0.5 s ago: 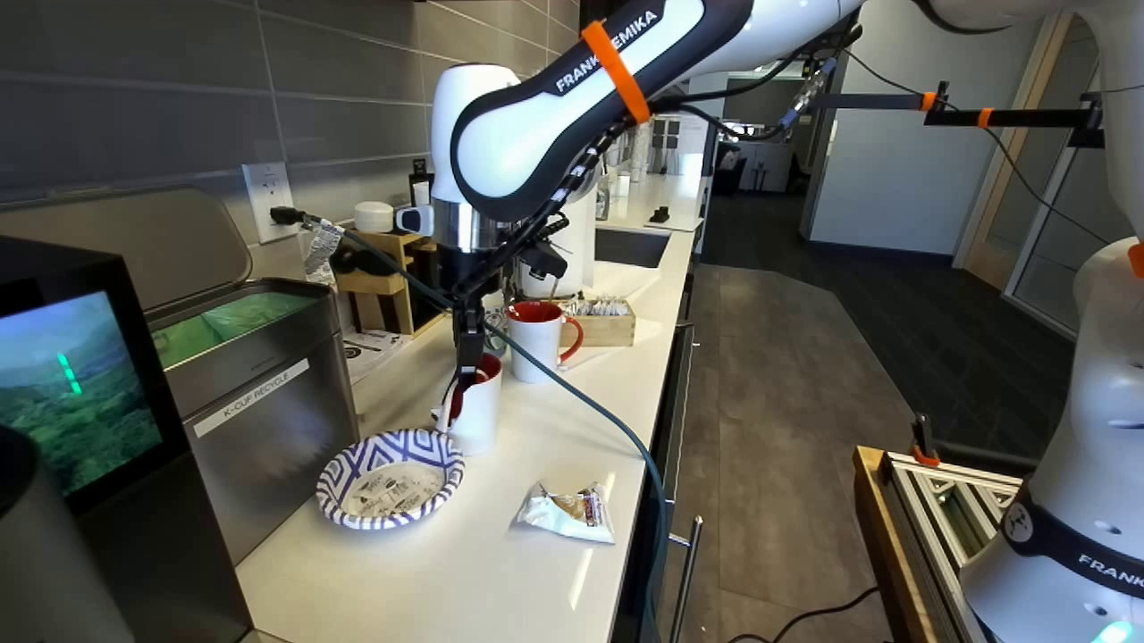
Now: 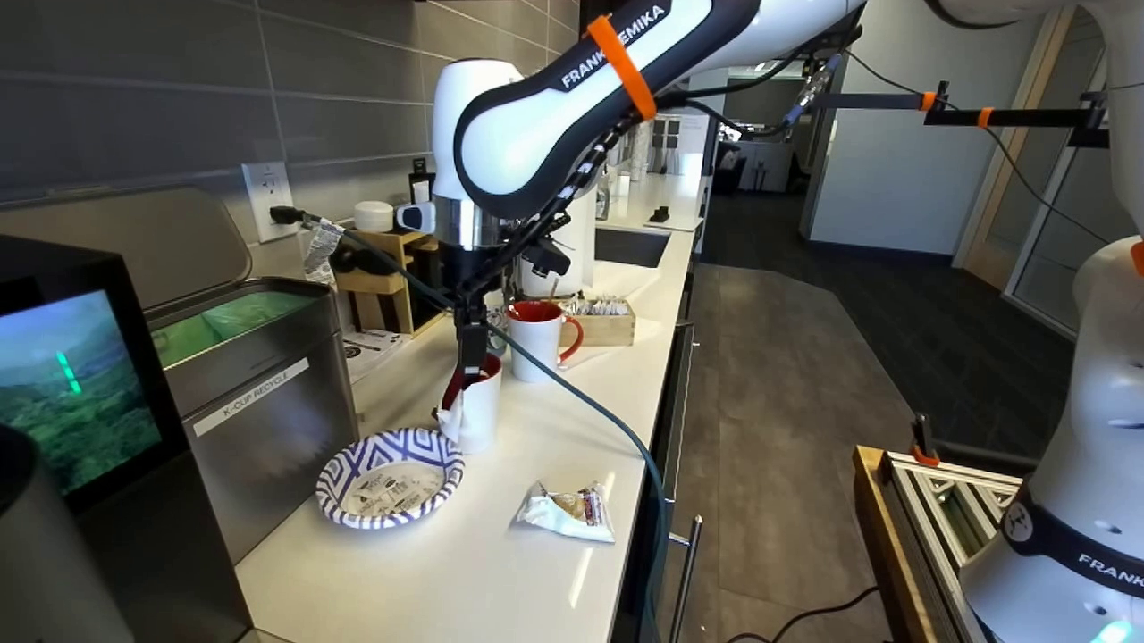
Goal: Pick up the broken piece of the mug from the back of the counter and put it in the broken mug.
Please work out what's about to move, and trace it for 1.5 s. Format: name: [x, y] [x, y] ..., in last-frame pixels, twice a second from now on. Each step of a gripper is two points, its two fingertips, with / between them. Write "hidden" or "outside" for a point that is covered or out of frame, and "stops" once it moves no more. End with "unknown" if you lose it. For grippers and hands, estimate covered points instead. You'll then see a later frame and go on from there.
gripper: [468, 366]/[472, 387] [457, 349]/[458, 372] [450, 348]/[449, 360] [452, 343]/[452, 343]

